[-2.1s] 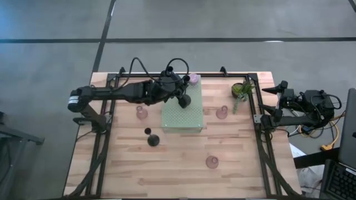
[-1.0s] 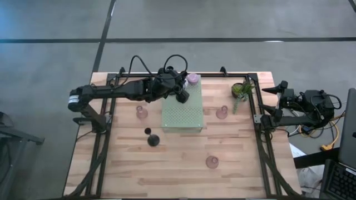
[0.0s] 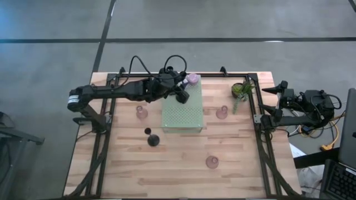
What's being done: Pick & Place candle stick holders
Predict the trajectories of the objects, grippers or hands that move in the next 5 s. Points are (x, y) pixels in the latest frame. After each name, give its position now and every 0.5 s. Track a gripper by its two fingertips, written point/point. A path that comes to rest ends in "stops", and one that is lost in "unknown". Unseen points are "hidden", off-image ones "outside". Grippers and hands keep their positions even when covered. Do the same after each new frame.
black metal candlestick holder: (152, 138) (152, 138) (152, 138) (152, 138) (152, 138) (152, 138) (152, 138) (155, 139) (165, 134) (186, 135) (204, 130)
robot's left gripper: (184, 75)/(187, 79) (180, 78)/(184, 83) (156, 95)/(159, 100) (140, 117)/(142, 122) (145, 132)/(145, 137) (149, 134)/(149, 139) (154, 133)/(154, 137) (156, 131)/(156, 132) (162, 124)/(162, 124) (187, 127)/(187, 128) (206, 124)/(206, 125)

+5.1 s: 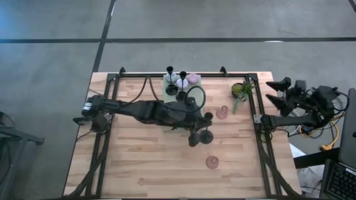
black metal candlestick holder: (207, 129) (212, 113) (212, 113) (212, 112) (211, 110) (211, 107) (215, 102) (215, 95) (209, 92) (202, 88) (198, 86)
robot's left gripper: (209, 122)/(209, 123) (215, 104)/(215, 104) (215, 103)/(215, 103) (216, 101)/(216, 101) (216, 101)/(216, 101) (214, 97)/(214, 98) (209, 88)/(211, 96) (184, 82)/(188, 94) (152, 88)/(155, 98) (131, 85)/(135, 94) (128, 83)/(132, 91)
robot's right gripper: (266, 95)/(265, 83) (276, 103)/(267, 87) (243, 111)/(236, 97) (222, 109)/(223, 96) (208, 108)/(209, 98) (207, 104)/(207, 103) (212, 99)/(212, 99) (213, 91)/(213, 91) (205, 90)/(205, 90) (201, 83)/(201, 83) (195, 81)/(195, 81)

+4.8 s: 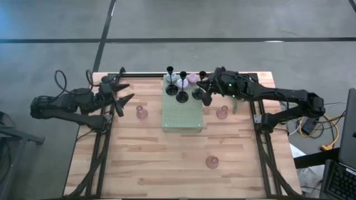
robot's right gripper: (197, 83)/(197, 83) (194, 81)/(194, 81) (192, 81)/(192, 81) (192, 80)/(192, 80) (192, 80)/(192, 80) (191, 81)/(193, 78) (198, 81)/(201, 76) (221, 95)/(224, 92) (227, 119)/(229, 116) (221, 148)/(224, 145) (213, 161)/(216, 158)

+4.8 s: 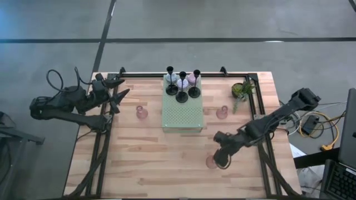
pink glass candlestick holder: (212, 162) (212, 162) (212, 162) (204, 142) (195, 125) (187, 117) stops
robot's right gripper: (214, 160)/(217, 156) (213, 162)/(216, 160) (214, 161)/(214, 160) (210, 149)/(210, 149) (197, 123)/(198, 123) (188, 115)/(188, 115) (185, 112)/(186, 110) (184, 110)/(186, 106) (188, 112)/(190, 107) (188, 124)/(191, 119) (185, 125)/(188, 122)

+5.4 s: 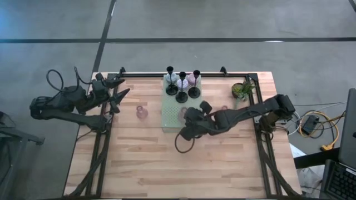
pink glass candlestick holder: (185, 116) (183, 112) (182, 109) stops
robot's left gripper: (127, 80)/(132, 88) (127, 80)/(132, 88) (127, 80)/(132, 88) (127, 80)/(132, 88) (127, 79)/(132, 88) (124, 77)/(131, 85) (122, 75)/(129, 83) stops
robot's right gripper: (185, 117)/(187, 114) (184, 112)/(187, 109) (184, 107)/(186, 105) (194, 110)/(197, 108) (220, 115)/(222, 114) (222, 119)/(227, 117) (222, 116)/(230, 113) (220, 112)/(227, 110) (217, 109)/(224, 107) (220, 107)/(223, 106) (218, 104)/(222, 102)

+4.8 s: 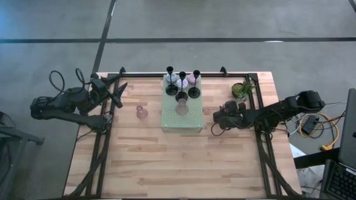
pink glass candlestick holder: (225, 110) (222, 103) (212, 106) (199, 114) (195, 116) stops
robot's right gripper: (219, 107)/(222, 106) (216, 100)/(219, 97) (201, 103)/(203, 100) (191, 113)/(193, 110) (190, 114)/(193, 111) (189, 111)/(192, 108) (189, 112)/(192, 109) (187, 114)/(193, 107) (189, 111)/(196, 103) (211, 103)/(216, 96) (229, 98)/(230, 98)

